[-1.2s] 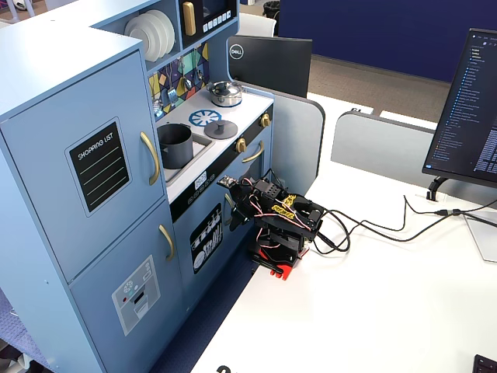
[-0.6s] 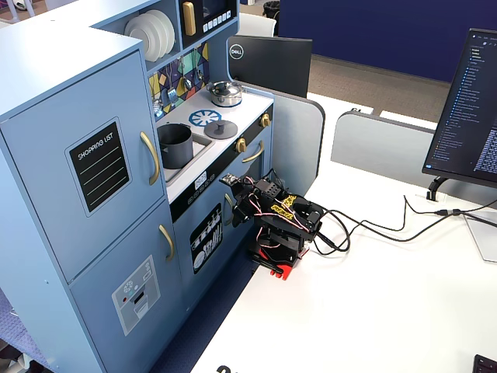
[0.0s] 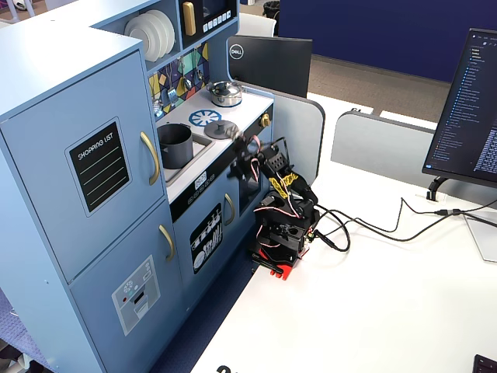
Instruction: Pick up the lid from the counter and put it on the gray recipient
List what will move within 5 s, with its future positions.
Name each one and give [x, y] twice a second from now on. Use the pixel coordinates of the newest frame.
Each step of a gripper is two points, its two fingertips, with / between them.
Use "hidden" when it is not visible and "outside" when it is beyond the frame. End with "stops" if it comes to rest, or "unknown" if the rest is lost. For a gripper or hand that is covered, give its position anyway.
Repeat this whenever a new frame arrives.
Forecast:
gray pot lid: [221, 129] [221, 129] [221, 129] [221, 129] [221, 129] [220, 128] [219, 128] [220, 115] [198, 113] [177, 124] [174, 130]
black robot gripper: [228, 178]/[230, 177] [229, 129]/[232, 127] [217, 128]/[222, 125] [211, 127]/[221, 124] [209, 127]/[221, 124] [211, 126]/[221, 123] [214, 125]/[221, 122] [217, 112]/[221, 110] [193, 111]/[197, 108] [172, 122]/[176, 119] [167, 128]/[170, 125]

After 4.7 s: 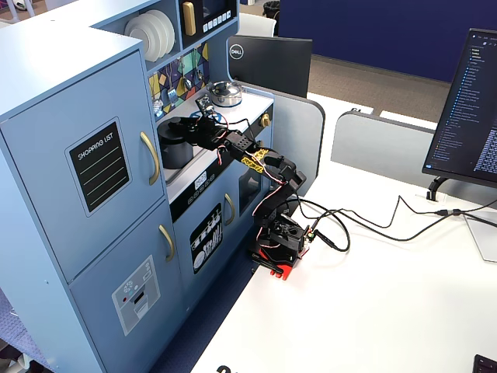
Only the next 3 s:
black robot gripper: [169, 126]/[172, 123] [166, 130]/[169, 126] [165, 132]/[169, 127] [165, 135]/[169, 128] [180, 149]/[191, 139] [223, 188]/[227, 186] [232, 228]/[234, 227]

